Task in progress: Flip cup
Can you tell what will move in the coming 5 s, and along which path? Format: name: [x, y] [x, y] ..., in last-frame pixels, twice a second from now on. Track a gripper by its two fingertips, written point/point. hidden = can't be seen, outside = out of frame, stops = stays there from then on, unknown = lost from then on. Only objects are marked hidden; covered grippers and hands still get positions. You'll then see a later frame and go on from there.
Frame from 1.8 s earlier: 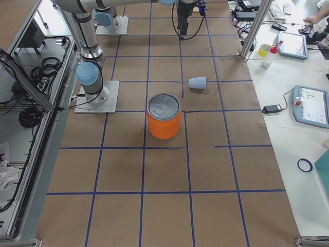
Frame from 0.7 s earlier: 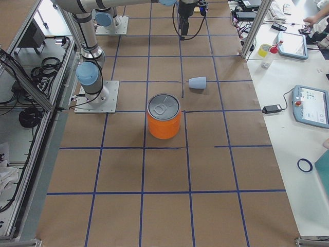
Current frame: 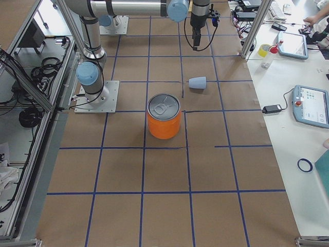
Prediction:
light blue cup: [197, 83] [197, 83] [197, 83] [197, 83] [197, 83] [197, 83] [197, 78] [196, 71] [190, 57] [187, 49] [186, 47]
robot's right gripper: [194, 40]/[195, 50] [204, 57]/[205, 67] [204, 69]/[204, 79] [201, 75]/[201, 85] [201, 78]/[201, 88] [201, 80]/[201, 89] [200, 83]/[200, 86] [200, 72]/[200, 75] [193, 56]/[194, 59] [187, 47]/[190, 49] [185, 47]/[188, 47]

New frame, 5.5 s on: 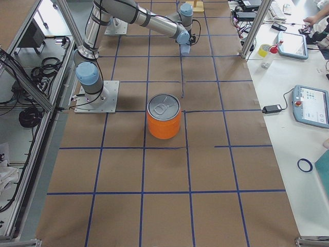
light blue cup: [185, 47] [185, 47] [185, 47] [185, 46] [185, 46] [185, 46] [190, 41] [196, 35] [202, 29] [202, 24] [199, 20]
robot's left gripper: outside outside outside outside/[185, 1] [190, 12]/[192, 15] [188, 30]/[192, 31] [187, 40]/[189, 39] [190, 40]/[190, 40] [204, 26]/[204, 26] [206, 15]/[207, 15] [203, 15]/[203, 15]
robot's right gripper: [184, 46]/[187, 46] [182, 46]/[189, 46] [180, 46]/[190, 46] [183, 43]/[193, 43] [184, 40]/[195, 43] [183, 36]/[194, 42] [185, 33]/[193, 43] [182, 35]/[188, 46] [183, 32]/[185, 43] [184, 28]/[184, 39] [184, 29]/[185, 40]

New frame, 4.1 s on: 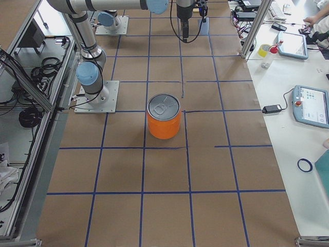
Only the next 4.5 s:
light blue cup: [204, 27] [201, 23] [198, 18] [198, 18] [198, 20] stops
robot's left gripper: [206, 22]/[206, 22] [205, 14]/[205, 14] [201, 16]/[201, 16] [199, 17]/[199, 17] [200, 17]/[200, 18] [201, 13]/[200, 18] outside/[199, 5] outside outside outside

